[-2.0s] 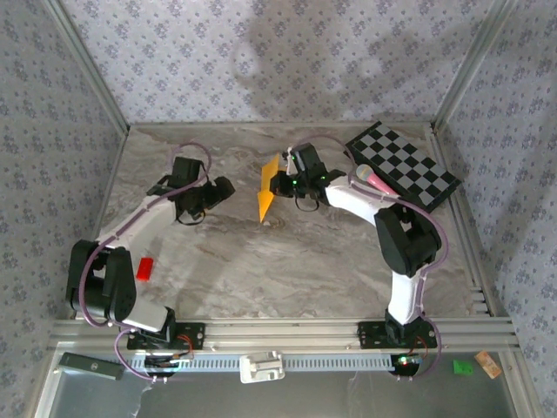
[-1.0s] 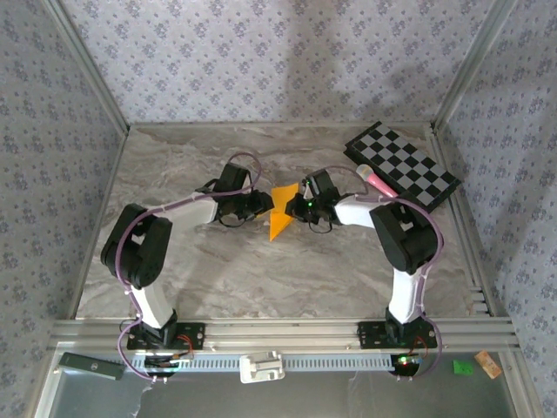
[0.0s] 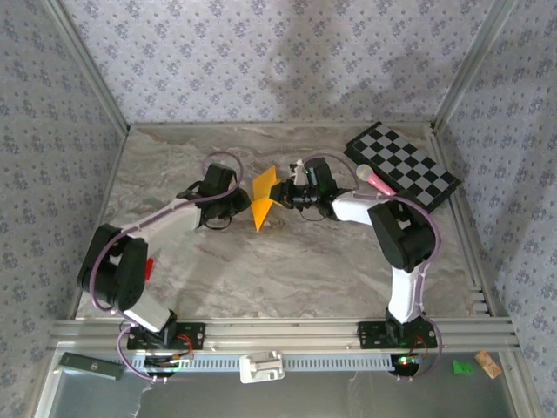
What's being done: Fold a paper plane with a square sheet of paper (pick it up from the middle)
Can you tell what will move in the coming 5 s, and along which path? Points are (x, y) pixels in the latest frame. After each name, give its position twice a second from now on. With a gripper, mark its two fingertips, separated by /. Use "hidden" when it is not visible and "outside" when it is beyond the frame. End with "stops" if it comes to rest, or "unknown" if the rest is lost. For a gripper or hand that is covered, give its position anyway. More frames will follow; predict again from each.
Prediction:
orange folded paper: (264, 196) (263, 205) (269, 213) (273, 215) (276, 215) (279, 212) (279, 214) (277, 212) (265, 200) (263, 194) (271, 197)
robot's left gripper: (243, 204)/(247, 202) (233, 210)/(238, 207) (249, 211)/(253, 208) (269, 217)/(272, 216) (272, 219)/(275, 217) (275, 226)/(276, 226) (273, 228)/(274, 228) (273, 228)/(274, 228) (237, 213)/(242, 209) (226, 212)/(235, 204) (238, 219)/(247, 211)
robot's right gripper: (267, 196)/(269, 197) (270, 205)/(271, 207) (279, 211)/(280, 212) (286, 218)/(286, 218) (287, 217)/(287, 217) (288, 212)/(288, 212) (283, 211)/(286, 213) (282, 218)/(285, 220) (271, 206)/(271, 206) (267, 189)/(267, 190) (278, 207)/(279, 208)

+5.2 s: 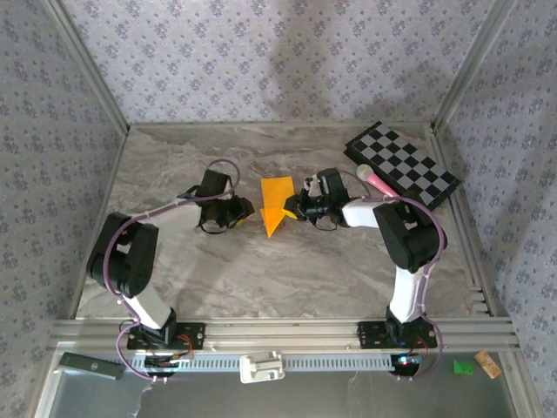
orange folded paper: (276, 201) (277, 206) (275, 207) (276, 207) (276, 209) (276, 210) (276, 212) (277, 213) (279, 216) (282, 219) (285, 219)
robot's left gripper: (245, 218)/(252, 213) (257, 217)/(260, 215) (262, 217)/(265, 214) (267, 215)/(270, 213) (259, 218)/(266, 214) (267, 212)/(269, 211) (268, 218)/(269, 218) (268, 221)/(269, 221) (272, 224)/(272, 224) stops
robot's right gripper: (282, 208)/(283, 209) (284, 213)/(285, 214) (282, 214)/(283, 216) (280, 215)/(282, 217) (280, 218)/(282, 219) (281, 219)/(282, 220) (280, 219)/(282, 220) (295, 209)/(301, 213) (285, 194)/(288, 195) (284, 204)/(287, 205) (295, 206)/(298, 208)

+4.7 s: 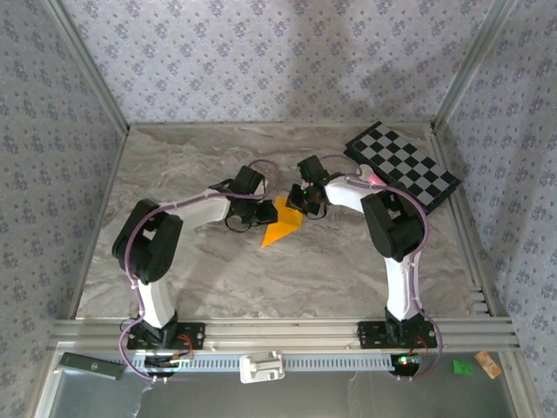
orange folded paper: (284, 220) (286, 218) (286, 216) (287, 215) (287, 214) (287, 215) (286, 215) (286, 214) (288, 210) stops
robot's left gripper: (272, 221)/(275, 221) (273, 227)/(274, 227) (271, 227)/(271, 227) (271, 227)/(271, 227) (271, 227)/(271, 227) (271, 228)/(271, 228) (271, 228)/(271, 228) (270, 227)/(271, 226) (264, 219)/(276, 218) (274, 220)/(284, 228) (280, 223)/(286, 230)
robot's right gripper: (290, 207)/(293, 208) (295, 205)/(298, 207) (300, 200)/(309, 207) (303, 220)/(312, 230) (298, 219)/(305, 228) (293, 219)/(297, 224) (288, 221)/(292, 225) (288, 223)/(288, 223) (289, 217)/(289, 217) (292, 215)/(292, 215) (293, 215)/(293, 215)

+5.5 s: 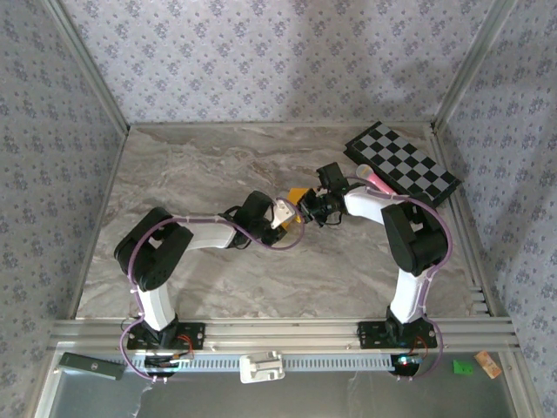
robot's right gripper: (294, 215)/(294, 216) (296, 217)/(296, 217) (297, 215)/(297, 215) (298, 215)/(298, 215) (296, 213)/(300, 218) (295, 212)/(303, 222) (308, 202)/(319, 215) (321, 196)/(335, 205) (313, 213)/(326, 217) (303, 215)/(317, 218) (297, 214)/(311, 217)

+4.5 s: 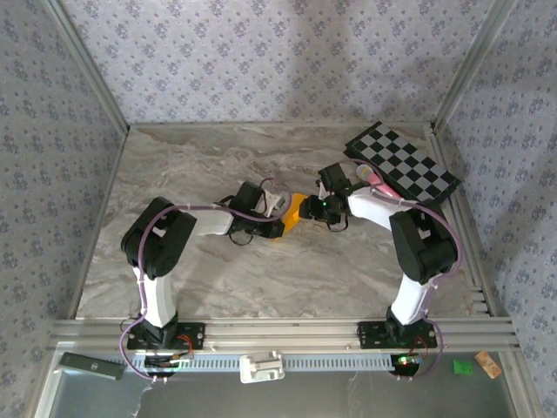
robot's right gripper: (303, 215)/(316, 218) (297, 214)/(311, 217) (296, 215)/(312, 218) (295, 216)/(312, 218) (295, 216)/(312, 218) (295, 216)/(312, 219) (295, 216)/(312, 218) (295, 214)/(312, 219) (297, 211)/(312, 217) (302, 203)/(313, 208) (286, 210)/(290, 212)

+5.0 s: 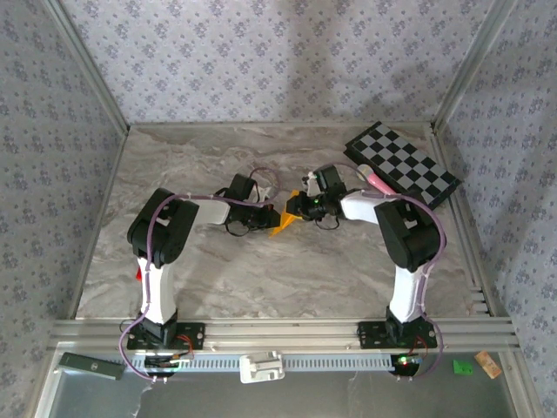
robot's left gripper: (282, 225)/(282, 225) (282, 225)/(282, 225) (282, 225)/(282, 225) (279, 228)/(281, 227) (270, 224)/(275, 223) (287, 224)/(288, 224) (285, 227)/(286, 227) (283, 231)/(284, 231) (281, 236)/(281, 236) (265, 252)/(266, 252) (281, 219)/(281, 218)

